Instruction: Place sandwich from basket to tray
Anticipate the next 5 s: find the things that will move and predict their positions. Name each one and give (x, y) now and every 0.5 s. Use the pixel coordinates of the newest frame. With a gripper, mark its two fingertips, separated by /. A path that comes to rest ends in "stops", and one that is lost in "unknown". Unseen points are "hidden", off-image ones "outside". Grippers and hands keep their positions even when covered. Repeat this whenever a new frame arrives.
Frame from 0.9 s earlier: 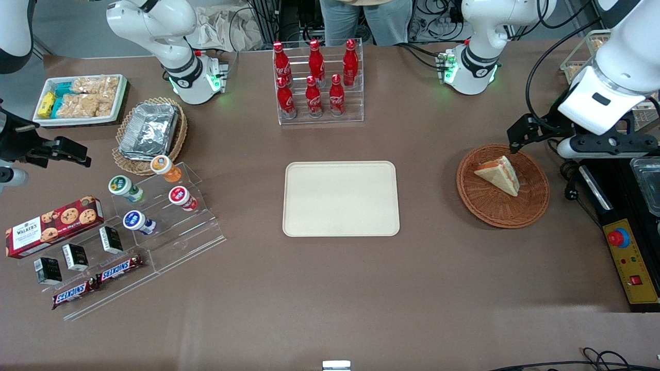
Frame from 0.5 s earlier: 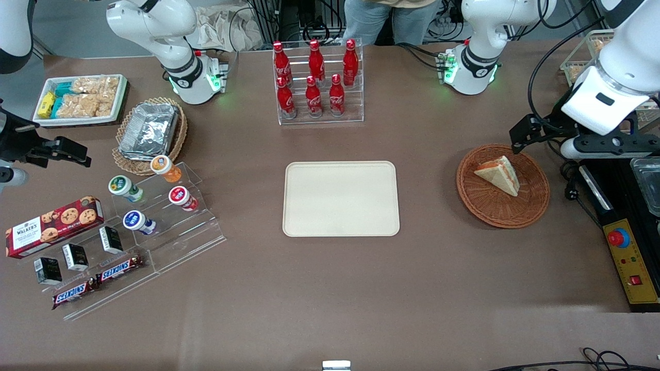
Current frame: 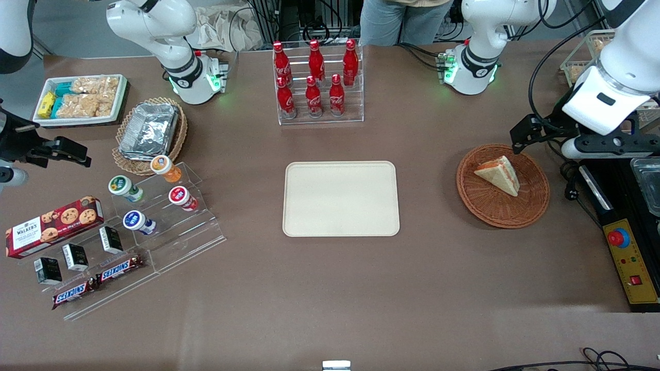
gripper: (515, 151)/(558, 150) (515, 151)/(558, 149) (533, 137)/(567, 118) (584, 109)/(607, 81) (585, 101)/(599, 73) (549, 131)/(563, 105) (525, 160)/(537, 136) (503, 177)/(514, 154) (496, 180)/(507, 158) (495, 176)/(500, 166) (497, 163)/(501, 158)

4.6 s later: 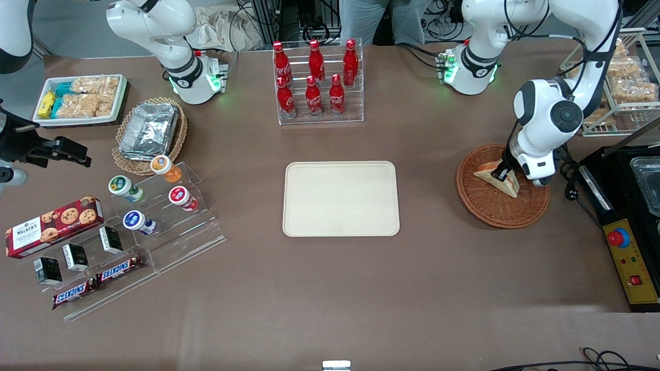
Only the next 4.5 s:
triangular sandwich: (499, 176) (488, 167) (477, 158) (430, 160) (393, 191) (387, 196) hidden hidden (385, 194) (385, 194)
gripper: (495, 176)/(499, 168) (503, 155)/(508, 151) (492, 137)/(499, 133) (425, 146)/(433, 144) (387, 172)/(393, 171) (383, 183)/(389, 182) (377, 185)/(395, 184) (380, 192)/(410, 186) (416, 190)/(451, 186) (479, 174)/(519, 169)

